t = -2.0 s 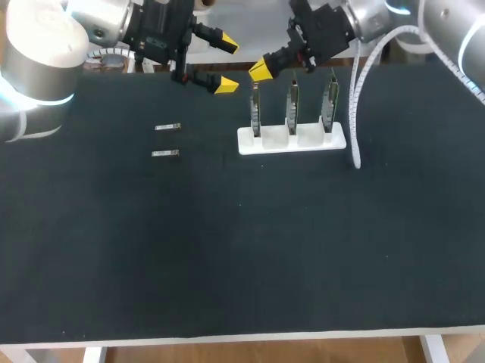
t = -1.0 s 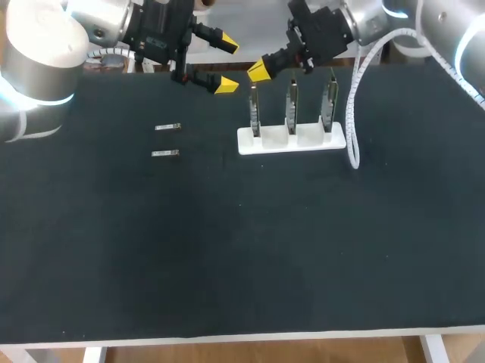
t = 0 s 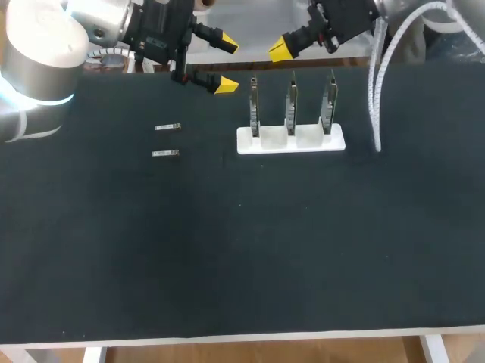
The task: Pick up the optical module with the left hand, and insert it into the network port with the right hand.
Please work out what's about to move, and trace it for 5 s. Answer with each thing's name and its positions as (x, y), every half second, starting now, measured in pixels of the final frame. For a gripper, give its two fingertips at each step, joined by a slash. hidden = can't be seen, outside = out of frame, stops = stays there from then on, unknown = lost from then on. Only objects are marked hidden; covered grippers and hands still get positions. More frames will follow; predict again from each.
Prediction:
robot's left gripper: (236, 50)/(235, 85) (236, 50)/(235, 85) (236, 50)/(235, 85) (236, 50)/(235, 85) (236, 50)/(235, 85) (236, 50)/(235, 85) (236, 50)/(235, 85) (236, 50)/(235, 85) (236, 50)/(235, 85) (236, 50)/(235, 85) (219, 71)/(213, 105)
robot's right gripper: (271, 56)/(271, 55) (294, 62)/(294, 62) (303, 66)/(301, 61) (306, 76)/(299, 52) (307, 80)/(302, 52) (316, 78)/(313, 48) (322, 79)/(319, 50) (327, 84)/(322, 56) stops

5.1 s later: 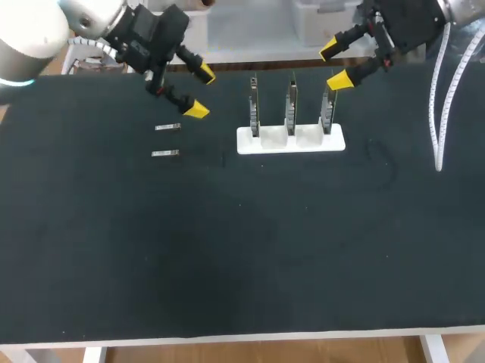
robot's left gripper: (211, 80)/(206, 112) (200, 90)/(197, 119) (195, 103)/(195, 132) (192, 100)/(194, 131) (167, 130)/(171, 161) (167, 132)/(169, 166) (172, 128)/(174, 159) (171, 123)/(171, 156) (163, 138)/(165, 168) (164, 141)/(165, 171) (164, 125)/(164, 158)

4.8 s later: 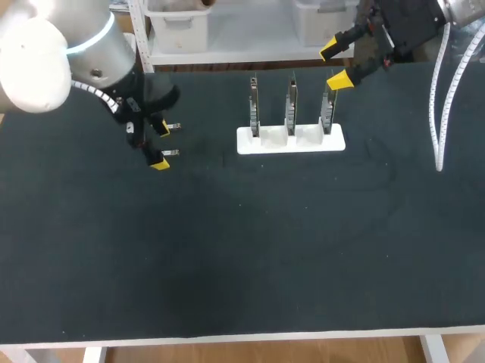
robot's left gripper: (165, 135)/(164, 166) (157, 136)/(157, 166) (158, 137)/(158, 167) (166, 132)/(163, 160) (165, 131)/(162, 160) (167, 136)/(163, 163) (158, 139)/(157, 165) (159, 142)/(158, 168) (158, 141)/(156, 167) (157, 142)/(156, 168) (158, 136)/(156, 162)

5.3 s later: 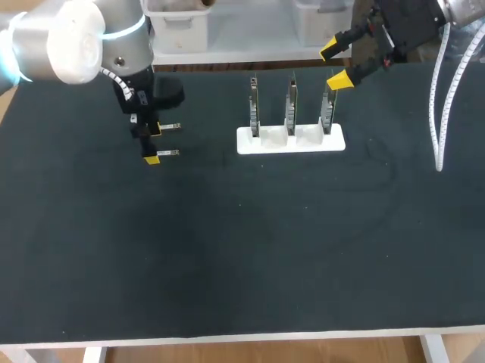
silver optical module: (165, 154) (165, 154) (165, 154) (165, 154) (165, 154) (166, 154) (168, 141) (171, 130) (172, 128) (174, 107) (177, 88)
robot's left gripper: (156, 135)/(154, 161) (155, 131)/(153, 158) (152, 140)/(149, 165) (156, 139)/(153, 165) (159, 141)/(155, 166) (156, 153)/(155, 159) (158, 145)/(157, 148) (166, 127)/(165, 131) (163, 130)/(162, 134) (166, 114)/(165, 118) (171, 92)/(170, 96)

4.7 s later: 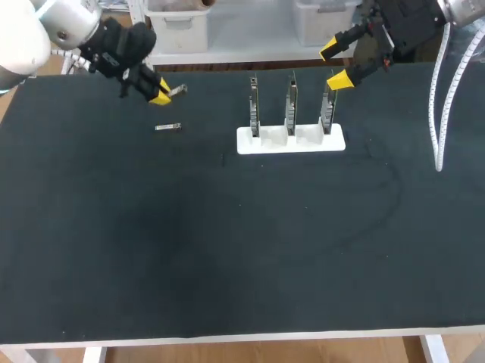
silver optical module: (175, 92) (177, 89) (182, 79) (194, 63) (201, 67) (208, 70) (209, 67) (213, 68) (215, 67) (216, 67) (227, 68)
robot's left gripper: (167, 97)/(166, 102) (170, 94)/(169, 98) (171, 91)/(171, 96) (196, 57)/(194, 63) (203, 71)/(202, 76) (205, 73)/(204, 79) (201, 66)/(200, 71) (213, 71)/(210, 77) (213, 68)/(210, 74) (213, 68)/(211, 74) (222, 71)/(220, 76)

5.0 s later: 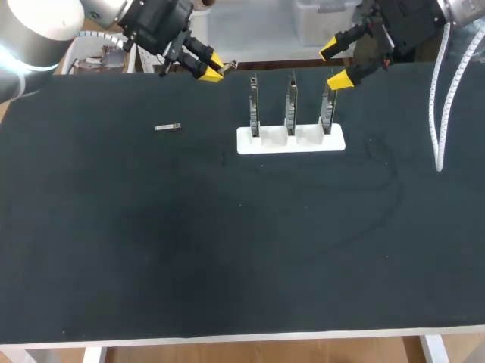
silver optical module: (227, 68) (227, 68) (227, 68) (227, 68) (229, 62) (239, 50) (248, 45) (250, 45) (259, 46) (270, 47) (277, 47)
robot's left gripper: (222, 71)/(220, 76) (223, 71)/(221, 76) (223, 71)/(221, 76) (223, 71)/(221, 76) (230, 60)/(229, 66) (232, 57)/(231, 62) (247, 52)/(247, 57) (248, 51)/(247, 56) (267, 57)/(266, 62) (271, 57)/(270, 62) (274, 55)/(273, 60)

